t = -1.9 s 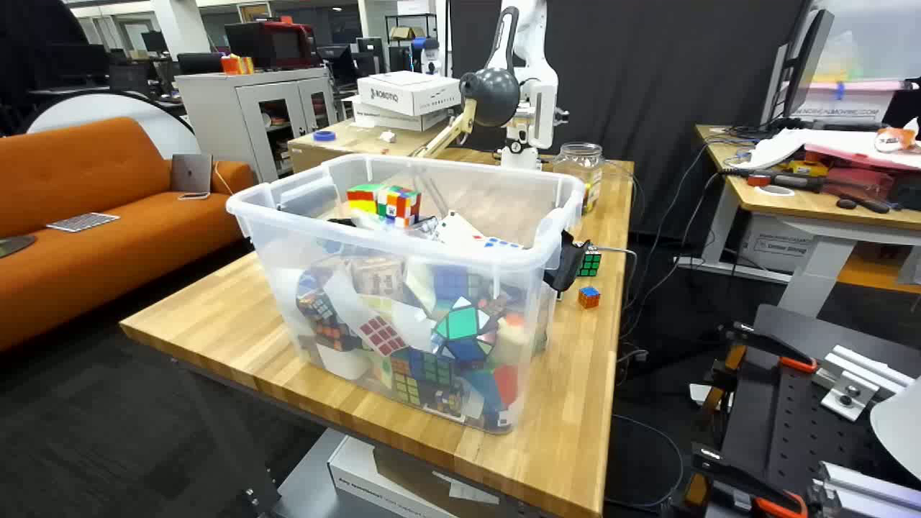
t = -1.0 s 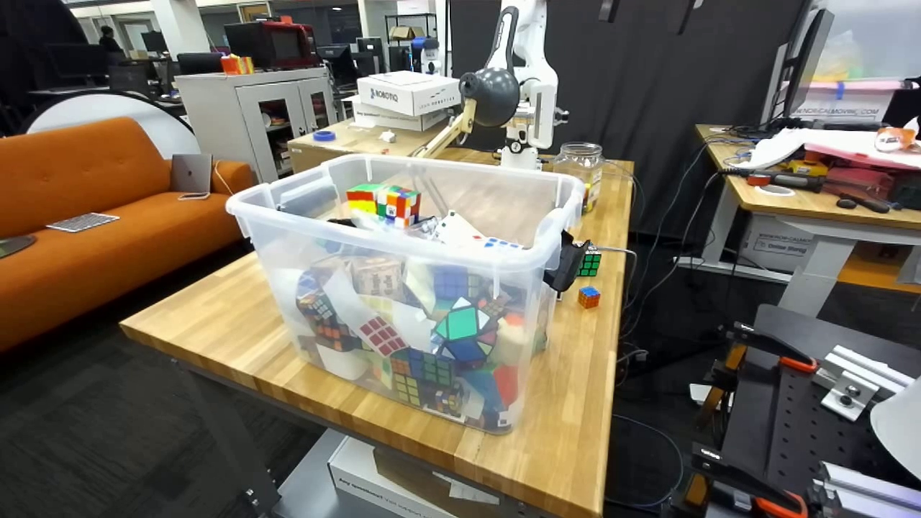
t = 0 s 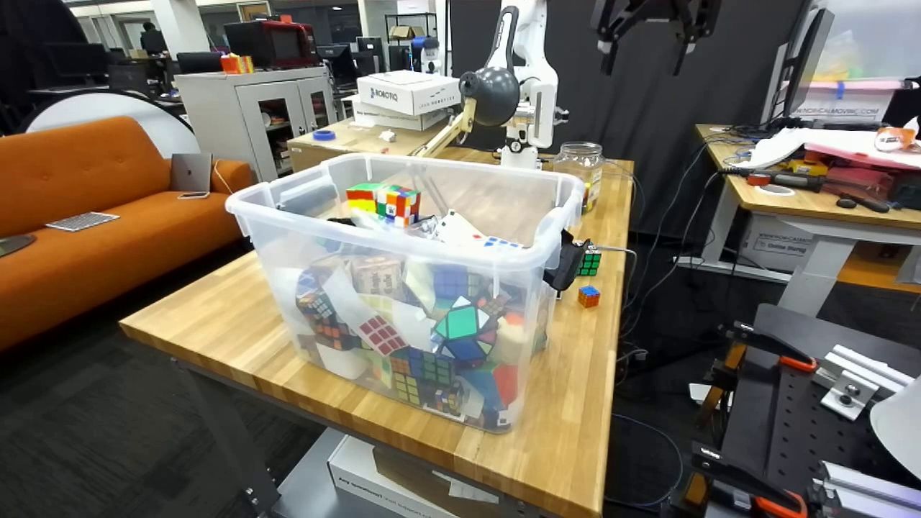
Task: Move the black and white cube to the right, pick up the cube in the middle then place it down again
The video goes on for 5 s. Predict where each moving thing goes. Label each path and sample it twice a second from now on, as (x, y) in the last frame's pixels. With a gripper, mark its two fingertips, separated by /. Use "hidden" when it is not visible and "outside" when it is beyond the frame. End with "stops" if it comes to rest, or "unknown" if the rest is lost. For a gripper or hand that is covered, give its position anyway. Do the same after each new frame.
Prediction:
gripper: (667, 72)/(608, 72) (664, 108)/(607, 112) (665, 107)/(608, 112) (648, 125)/(594, 128) (625, 173)/(577, 177) (623, 171)/(575, 174) (618, 180)/(570, 184) (585, 213)/(539, 214) (578, 218)/(534, 220) (579, 218)/(535, 220) (572, 226)/(530, 228)

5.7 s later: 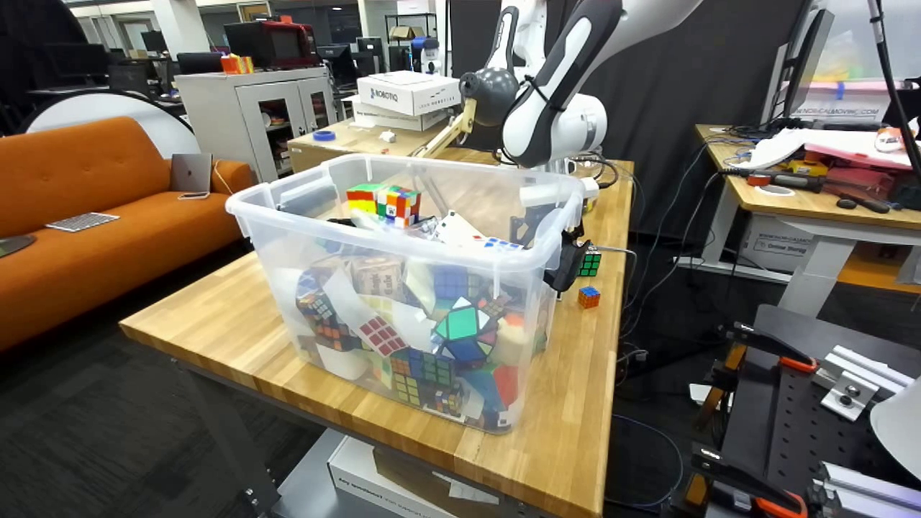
black and white cube: (544, 283) (544, 283) (544, 283) (544, 283) (545, 283) (546, 274) (548, 252) (551, 228) (550, 224) stops
gripper: (567, 256)/(528, 262) (568, 261)/(529, 268) (571, 264)/(531, 271) (572, 273)/(532, 280) (568, 278)/(535, 284) (568, 278)/(542, 282) (564, 249)/(538, 251) (565, 222)/(540, 221) (564, 224)/(539, 224) (564, 224)/(539, 224) (559, 219)/(535, 217)

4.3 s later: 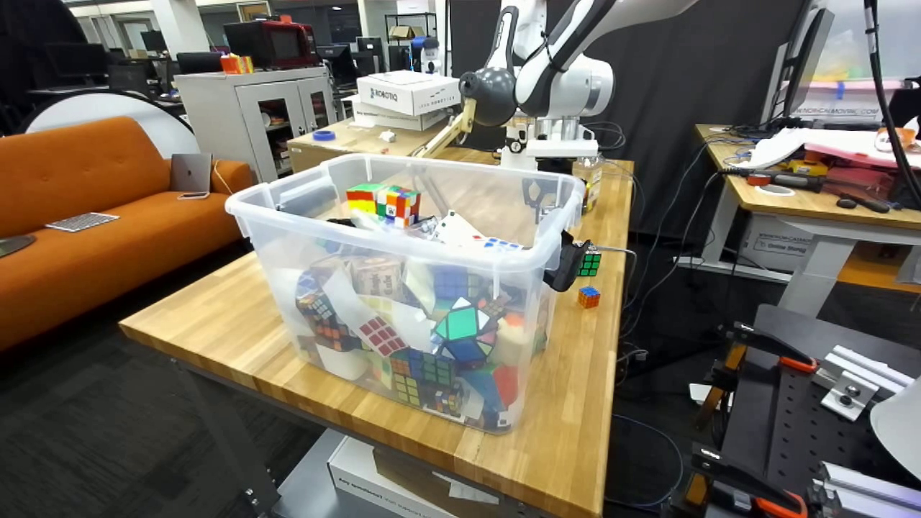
black and white cube: (550, 224) (547, 220) (546, 215) (544, 210) (545, 211) (554, 206) (556, 206) (558, 206) (565, 211) (569, 216) (571, 219)
gripper: (564, 224)/(539, 224) (563, 223)/(538, 222) (557, 215)/(535, 211) (555, 214)/(533, 211) (556, 215)/(534, 212) (564, 209)/(544, 204) (569, 206)/(551, 200) (569, 206)/(551, 200) (573, 214)/(556, 207) (574, 216)/(560, 209) (576, 219)/(562, 212)

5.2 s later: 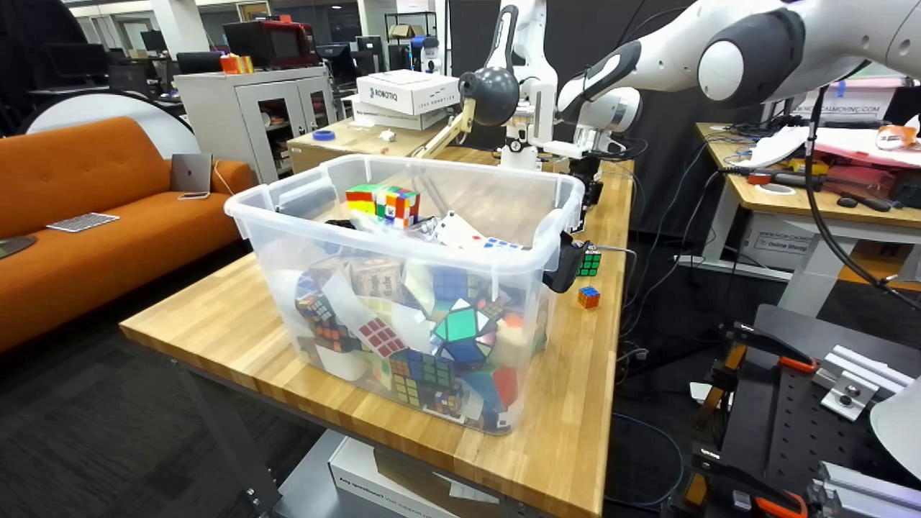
gripper: (580, 219)/(562, 211) (579, 208)/(557, 199) (579, 199)/(555, 190) (588, 183)/(558, 176) (592, 178)/(558, 172) (593, 181)/(556, 175) (594, 183)/(557, 177) (595, 188)/(558, 183) (598, 196)/(560, 192) (598, 197)/(560, 192) (597, 206)/(559, 204)

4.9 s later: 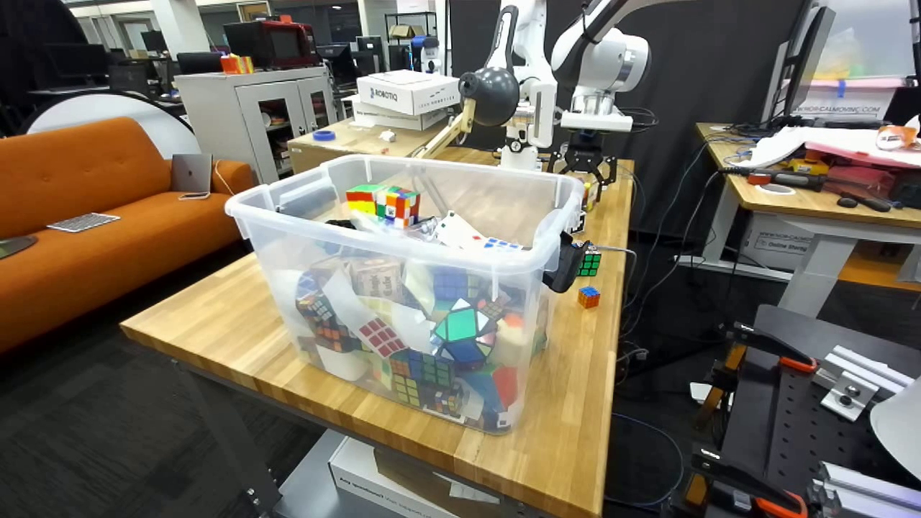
black cube with green face: (587, 262) (587, 262) (587, 262) (587, 262) (587, 262) (587, 262) (587, 262) (585, 261) (584, 260) (581, 253) (570, 235)
gripper: (596, 201)/(558, 197) (605, 219)/(566, 220) (605, 220)/(567, 221) (597, 229)/(559, 230) (601, 244)/(564, 247) (605, 246)/(568, 250) (598, 251)/(562, 256) (590, 255)/(566, 259) (588, 255)/(565, 258) (585, 248)/(562, 251) (574, 231)/(551, 234)

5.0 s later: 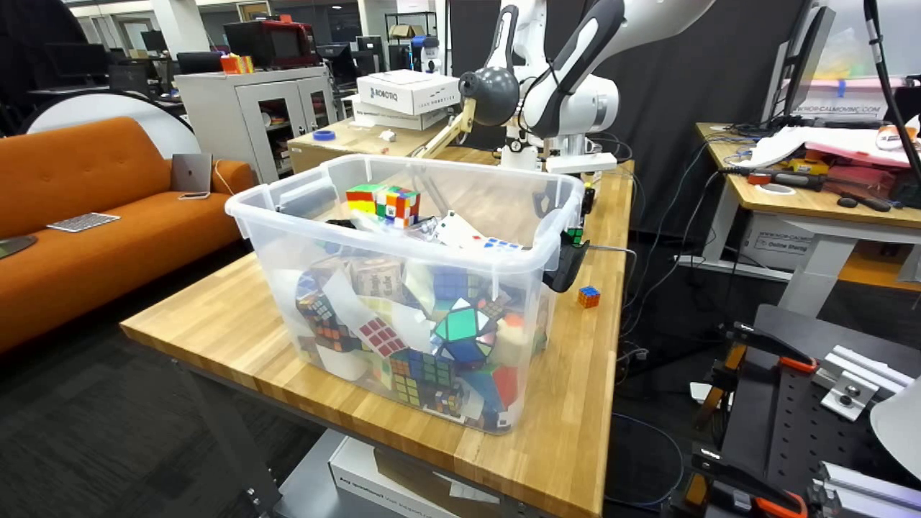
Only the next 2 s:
black cube with green face: (570, 235) (572, 235) (580, 258) stops
gripper: (574, 231)/(551, 234) (575, 231)/(553, 234) (585, 252)/(562, 256) (589, 250)/(559, 255) (593, 248)/(558, 253)

